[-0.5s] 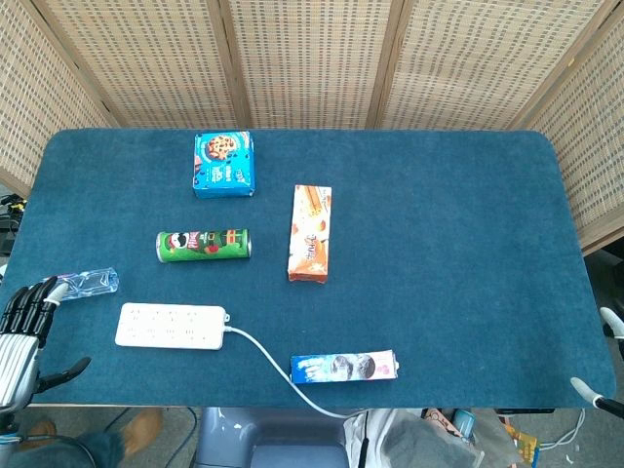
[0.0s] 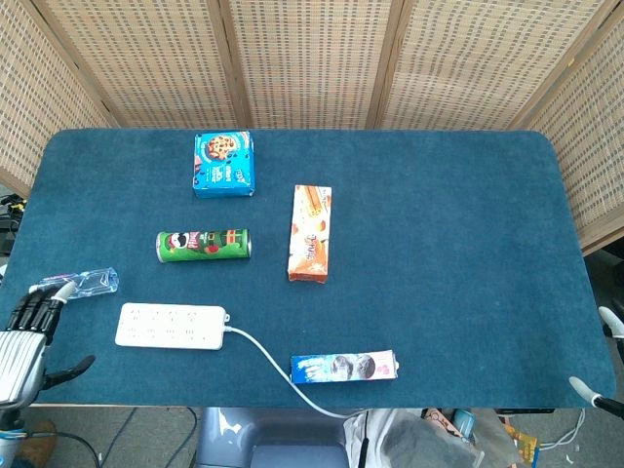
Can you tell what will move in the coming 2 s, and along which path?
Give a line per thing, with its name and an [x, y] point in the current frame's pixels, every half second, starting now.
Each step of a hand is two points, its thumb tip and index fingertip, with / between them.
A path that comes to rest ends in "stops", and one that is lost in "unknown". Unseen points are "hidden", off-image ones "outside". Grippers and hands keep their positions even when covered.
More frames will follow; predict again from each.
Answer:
left robot hand: [93, 358]/[74, 283] [144, 343]/[164, 300] [179, 348]/[198, 331] [183, 342]/[200, 326] [186, 340]/[204, 323]

